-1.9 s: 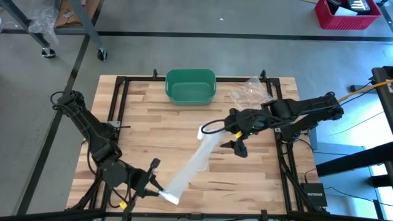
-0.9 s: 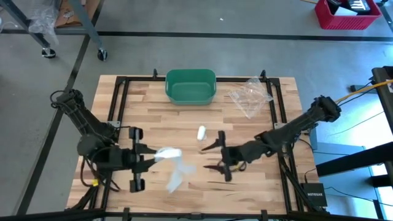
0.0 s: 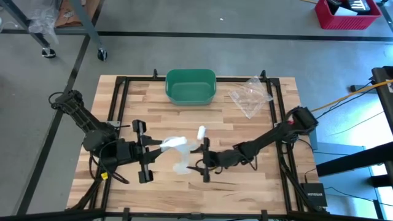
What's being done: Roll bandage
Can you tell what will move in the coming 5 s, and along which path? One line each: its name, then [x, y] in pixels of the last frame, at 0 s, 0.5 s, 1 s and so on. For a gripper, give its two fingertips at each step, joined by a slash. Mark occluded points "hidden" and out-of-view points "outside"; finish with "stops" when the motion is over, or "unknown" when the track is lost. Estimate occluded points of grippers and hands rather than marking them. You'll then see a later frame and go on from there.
white gauze bandage: [181, 152] [177, 149] [175, 156] [173, 162] [179, 159] [182, 148] [175, 127] [169, 112] [165, 102] [165, 104] [167, 108]
robot's left gripper: [170, 143]/[170, 146] [166, 140]/[166, 143] [145, 133]/[145, 136] [149, 156]/[149, 159] [167, 139]/[167, 142] [176, 129]/[176, 132] [158, 102]/[159, 105] [155, 88]/[157, 91] [147, 83]/[148, 87] [150, 86]/[151, 90] [147, 82]/[148, 86]
robot's right gripper: [187, 167]/[188, 153] [186, 165]/[186, 164] [193, 166]/[193, 165] [207, 169]/[206, 155] [194, 161]/[194, 148] [196, 166]/[194, 153] [196, 163]/[195, 149] [187, 164]/[187, 151] [178, 148]/[180, 135] [174, 140]/[175, 132] [191, 146]/[191, 146]

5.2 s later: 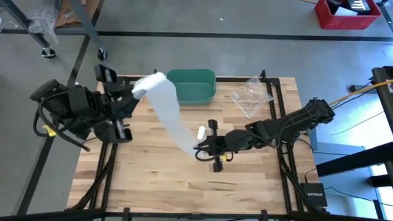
white gauze bandage: [167, 110] [163, 112] [153, 115] [165, 126] [176, 136] [177, 141] [177, 143] stops
robot's left gripper: [145, 86]/[146, 89] [137, 89]/[138, 92] [136, 101]/[137, 105] [156, 108]/[156, 112] [169, 129]/[170, 132] [175, 148]/[175, 150] [172, 153]/[172, 156] [172, 151]/[172, 154] [173, 151]/[173, 153] [170, 155]/[170, 158] [168, 149]/[168, 152]
robot's right gripper: [193, 147]/[193, 147] [193, 132]/[193, 131] [184, 136]/[184, 135] [201, 141]/[202, 130] [198, 150]/[197, 138] [194, 144]/[195, 133] [192, 152]/[191, 138] [185, 160]/[183, 146] [171, 157]/[172, 145] [174, 153]/[174, 152] [183, 161]/[183, 160]

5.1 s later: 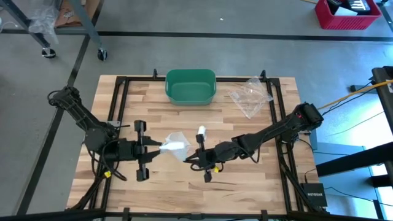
white gauze bandage: [176, 146] [175, 144] [174, 143] [174, 143] [177, 146] [185, 151] [191, 158] [191, 154] [188, 148] [187, 146] [186, 152]
robot's left gripper: [169, 147]/[169, 150] [166, 143]/[167, 146] [168, 140]/[169, 143] [168, 140]/[168, 143] [163, 135]/[164, 137] [168, 121]/[169, 123] [181, 132]/[181, 133] [186, 154]/[186, 155] [185, 162]/[185, 163] [187, 160]/[186, 162] [186, 153]/[186, 155]
robot's right gripper: [183, 161]/[183, 160] [191, 153]/[191, 147] [174, 160]/[174, 149] [172, 153]/[173, 146] [183, 168]/[183, 167] [193, 186]/[193, 186] [194, 189]/[194, 189] [186, 151]/[186, 151] [179, 108]/[179, 107] [177, 120]/[181, 109] [180, 119]/[185, 106]

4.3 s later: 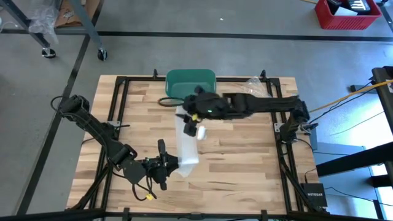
white gauze bandage: [187, 144] [186, 150] [186, 155] [187, 160] [187, 160] [187, 161] [187, 161] [188, 161] [191, 165] [193, 165] [192, 148]
robot's left gripper: [185, 161]/[185, 163] [186, 153]/[186, 155] [186, 153]/[186, 155] [186, 153]/[186, 155] [186, 154]/[186, 156] [186, 154]/[186, 156] [187, 152]/[187, 155] [188, 152]/[188, 154] [189, 151]/[189, 153] [188, 158]/[188, 160] [183, 179]/[182, 181]
robot's right gripper: [177, 113]/[179, 105] [181, 120]/[185, 108] [182, 123]/[187, 111] [196, 134]/[199, 123] [216, 149]/[217, 133] [208, 157]/[210, 143] [197, 167]/[197, 154] [195, 164]/[195, 156] [194, 164]/[194, 164] [195, 173]/[194, 173] [202, 111]/[202, 110]

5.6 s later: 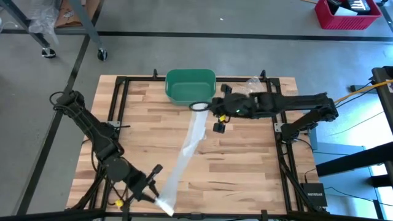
white gauze bandage: [184, 157] [188, 161] [188, 160] [181, 185] [181, 162] [183, 151] [183, 161] [182, 165] [181, 164] [175, 164] [178, 159]
robot's left gripper: [163, 201]/[161, 203] [166, 198]/[164, 200] [166, 199]/[164, 202] [171, 191]/[169, 194] [177, 154]/[177, 157] [182, 150]/[182, 153] [181, 156]/[181, 159] [183, 160]/[182, 163] [179, 168]/[178, 171] [164, 159]/[164, 163] [165, 152]/[165, 155]
robot's right gripper: [205, 108]/[206, 107] [211, 121]/[212, 113] [211, 123]/[213, 111] [220, 143]/[221, 131] [216, 153]/[214, 137] [194, 154]/[194, 140] [190, 160]/[188, 146] [187, 163]/[184, 148] [181, 157]/[181, 157] [182, 157]/[182, 157] [194, 163]/[193, 155]

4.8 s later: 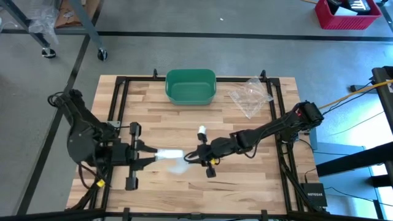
white gauze bandage: [174, 159] [184, 158] [174, 160] [174, 168] [176, 174] [174, 172] [176, 177] [176, 179] [174, 180] [167, 179] [154, 168]
robot's left gripper: [165, 153]/[165, 157] [166, 151]/[166, 155] [171, 156]/[171, 159] [169, 167]/[169, 170] [170, 167]/[169, 170] [169, 169]/[169, 172] [172, 176]/[171, 179] [172, 176]/[172, 179] [172, 177]/[171, 180] [155, 196]/[154, 199] [124, 170]/[124, 174]
robot's right gripper: [189, 162]/[188, 158] [202, 162]/[200, 153] [197, 161]/[194, 148] [182, 158]/[180, 147] [184, 171]/[181, 163] [177, 157]/[176, 148] [176, 167]/[173, 158] [181, 176]/[177, 168] [175, 176]/[173, 170] [188, 143]/[188, 143] [211, 126]/[211, 124]

